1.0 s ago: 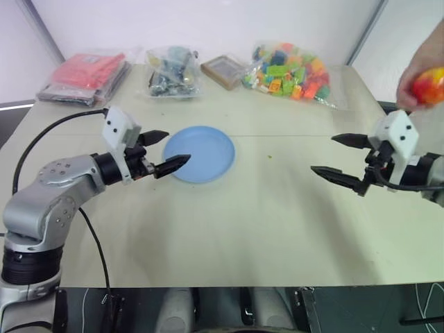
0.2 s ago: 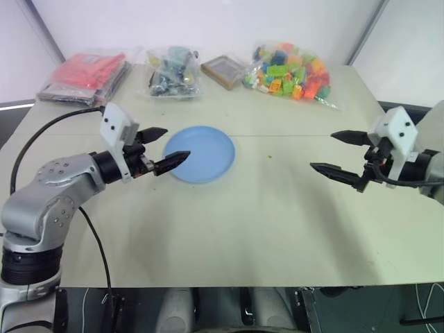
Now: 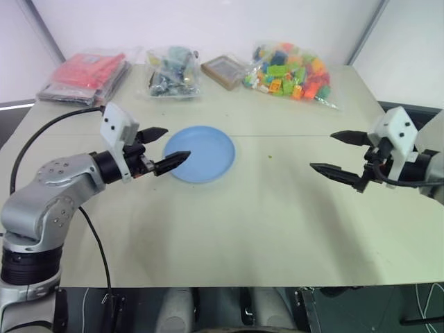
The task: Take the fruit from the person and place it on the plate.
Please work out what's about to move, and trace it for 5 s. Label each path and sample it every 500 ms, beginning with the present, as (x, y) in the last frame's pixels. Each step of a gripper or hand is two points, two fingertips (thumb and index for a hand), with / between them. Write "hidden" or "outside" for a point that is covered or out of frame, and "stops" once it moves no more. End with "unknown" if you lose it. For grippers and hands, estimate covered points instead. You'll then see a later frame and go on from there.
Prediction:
yellow-red apple: hidden hidden (205, 3) (184, 26) (183, 24) (183, 23) (182, 23) (182, 24) (186, 27) (196, 128) (198, 133)
left gripper: (169, 130)/(191, 152) (169, 130)/(191, 152) (170, 130)/(192, 152) (160, 93)/(189, 120) (152, 57)/(186, 90) (153, 25)/(190, 63) (157, 6)/(195, 46) (166, 0)/(202, 38) (173, 3)/(203, 40) (189, 119)/(206, 135) (192, 117)/(212, 133)
right gripper: (330, 135)/(309, 164) (331, 135)/(310, 164) (331, 135)/(310, 164) (326, 132)/(305, 160) (320, 118)/(300, 144) (314, 100)/(293, 122) (313, 93)/(291, 114) (315, 96)/(291, 117) (316, 97)/(292, 119) (311, 132)/(288, 156) (308, 136)/(285, 162)
human hand on the left: outside outside (221, 0)/(187, 0) (194, 17)/(157, 21) (193, 15)/(156, 17) (194, 14)/(155, 15) (193, 15)/(153, 13) (194, 19)/(153, 8) (196, 8)/(154, 8) (368, 129)/(357, 121) (367, 130)/(354, 122)

